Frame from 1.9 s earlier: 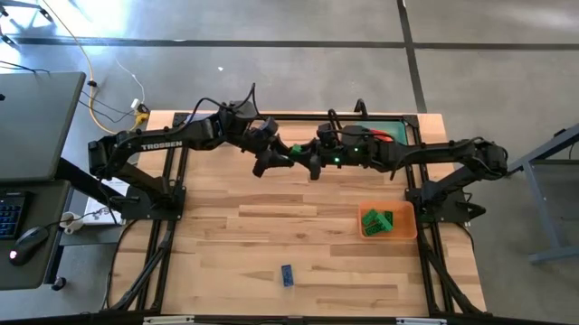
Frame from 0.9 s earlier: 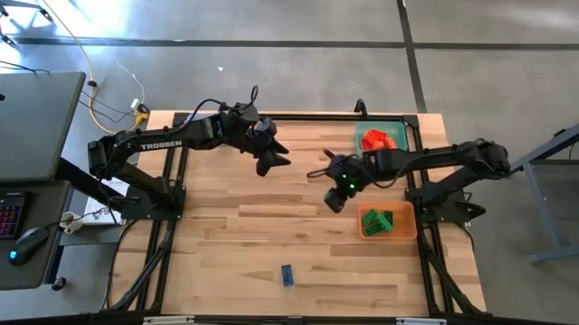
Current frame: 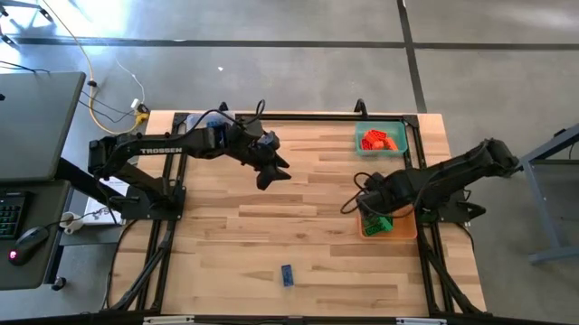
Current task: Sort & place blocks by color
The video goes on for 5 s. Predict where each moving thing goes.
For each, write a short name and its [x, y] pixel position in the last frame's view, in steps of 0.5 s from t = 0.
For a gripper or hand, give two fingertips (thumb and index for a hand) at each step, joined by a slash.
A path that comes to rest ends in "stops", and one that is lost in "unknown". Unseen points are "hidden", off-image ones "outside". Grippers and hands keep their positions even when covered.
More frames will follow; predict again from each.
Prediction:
green block: [369, 213] hidden hidden [398, 222] stops
robot's left gripper: [289, 168]/[291, 178] [289, 166]/[292, 175] [290, 172]/[292, 182] [291, 185]/[292, 196] [289, 208]/[287, 222] [285, 230]/[277, 245] [291, 228]/[283, 241] [290, 232]/[281, 244] [281, 244]/[271, 255] [284, 259]/[274, 267] [291, 271]/[280, 278]
robot's right gripper: [381, 205]/[386, 201] [394, 205]/[399, 201] [396, 212]/[402, 209] [395, 218]/[401, 215] [396, 223]/[406, 218] [384, 215]/[396, 212] [364, 195]/[374, 194] [353, 201]/[364, 199] [325, 210]/[333, 206] stops

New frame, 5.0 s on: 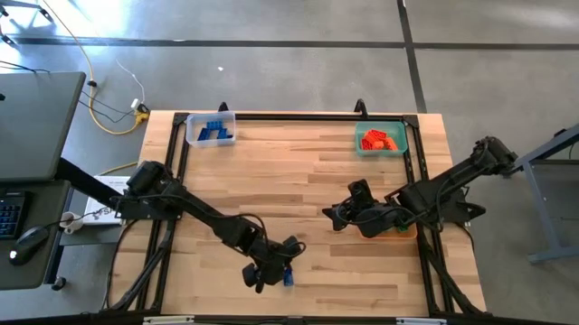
blue block: [287, 275] [287, 275] [287, 275] [287, 275] [287, 275] [289, 275] [289, 274] [289, 272] [286, 252] [280, 204] [274, 156]
robot's left gripper: [291, 271]/[280, 278] [299, 260]/[289, 268] [299, 265]/[289, 271] [292, 271]/[281, 277] [292, 271]/[281, 276] [292, 270]/[281, 275] [291, 268]/[282, 274] [289, 270]/[284, 274] [289, 255]/[284, 260] [290, 213]/[287, 220] [267, 155]/[267, 162]
robot's right gripper: [323, 210]/[332, 207] [322, 212]/[330, 208] [322, 212]/[331, 208] [321, 212]/[330, 208] [321, 212]/[330, 208] [322, 212]/[330, 208] [322, 212]/[330, 208] [322, 212]/[331, 208] [325, 206]/[335, 202] [329, 183]/[339, 179] [336, 170]/[346, 164]

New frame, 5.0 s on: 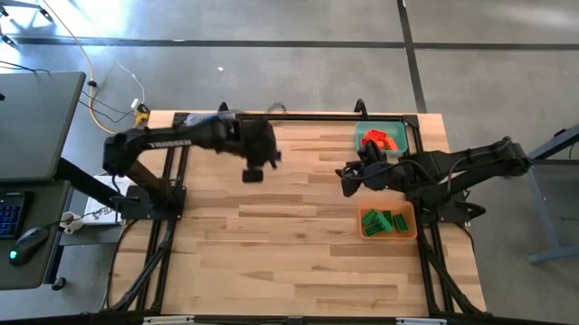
blue block: [274, 156] [241, 125] [223, 114] [223, 119] [223, 123] stops
empty orange container: hidden hidden hidden hidden [577, 293] [547, 254] [496, 189] [501, 145] [519, 111] [485, 86] [430, 77]
hand on the right: outside outside outside outside outside outside [470, 143]/[476, 150] [479, 131]/[488, 137] [485, 107]/[497, 110] [456, 82]/[467, 85] [409, 65]/[417, 69]
robot's left gripper: [267, 155]/[267, 162] [234, 129]/[236, 135] [217, 118]/[222, 121] [216, 123]/[222, 127] [211, 124]/[218, 130] [231, 128]/[237, 133] [248, 145]/[248, 153] [237, 163]/[236, 171] [217, 157]/[217, 165] [201, 139]/[207, 143] [214, 144]/[218, 149]
robot's right gripper: [336, 170]/[346, 164] [340, 161]/[349, 154] [343, 146]/[354, 142] [345, 140]/[356, 137] [345, 139]/[356, 137] [346, 138]/[358, 136] [347, 137]/[358, 136] [349, 132]/[361, 131] [340, 118]/[351, 115] [342, 120]/[353, 117] [369, 114]/[381, 110]

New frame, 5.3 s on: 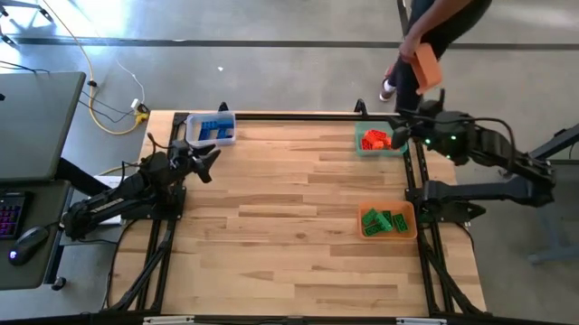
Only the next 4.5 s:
empty orange container: [425, 68] [409, 26] hidden hidden hidden hidden hidden hidden hidden [430, 9]
hand on the left: outside outside outside outside outside outside [0, 289]/[9, 283] [5, 262]/[25, 256] [8, 244]/[29, 230] [11, 247]/[30, 234]
hand on the right: [402, 58]/[410, 62] [397, 31]/[404, 37] outside outside outside outside outside outside outside [422, 7]/[427, 18]
robot's right gripper: [385, 115]/[396, 110] [378, 146]/[381, 138] [365, 165]/[368, 157] [358, 178]/[360, 170] stops

